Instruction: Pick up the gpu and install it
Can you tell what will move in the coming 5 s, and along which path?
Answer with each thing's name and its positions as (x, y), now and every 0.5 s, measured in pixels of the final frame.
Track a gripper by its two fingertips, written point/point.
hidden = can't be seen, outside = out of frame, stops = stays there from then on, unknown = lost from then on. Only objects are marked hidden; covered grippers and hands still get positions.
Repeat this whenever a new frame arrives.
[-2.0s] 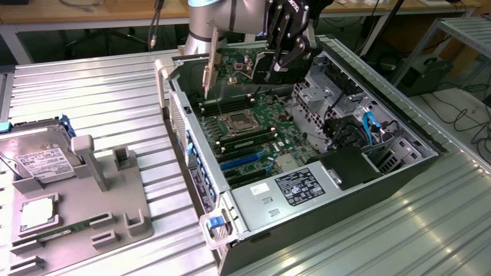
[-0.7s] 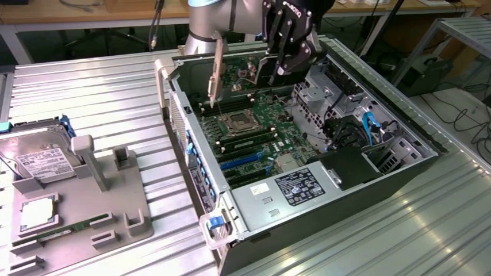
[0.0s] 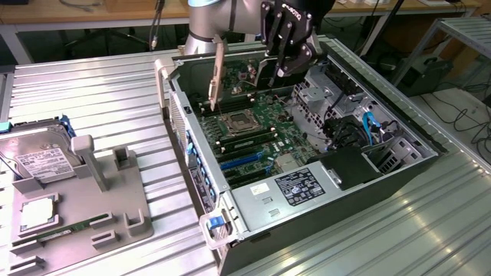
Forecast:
green graphics card with metal bracket: (259, 74) (260, 79) (261, 83) (262, 87) (262, 92) (261, 96) (260, 98) (259, 100) (259, 103) (258, 106) (256, 110)
gripper: (269, 76)/(274, 84) (268, 78)/(274, 85) (272, 83)/(278, 90) (273, 87)/(278, 95) (271, 93)/(276, 101) (270, 97)/(275, 104) (269, 99)/(275, 106) (269, 100)/(274, 107) (268, 103)/(273, 111) (267, 107)/(272, 114) (267, 110)/(271, 117)

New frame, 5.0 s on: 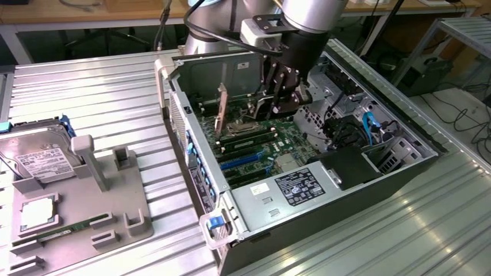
green graphics card with metal bracket: (256, 110) (254, 114) (252, 119) (250, 122) (249, 124) (248, 127) (245, 136) (242, 148) (242, 150) stops
gripper: (267, 110)/(271, 117) (262, 113)/(267, 120) (260, 117)/(265, 124) (259, 119)/(264, 126) (258, 122)/(263, 129) (254, 126)/(259, 133) (252, 137)/(256, 144) (247, 147)/(251, 154) (247, 149)/(251, 156) stops

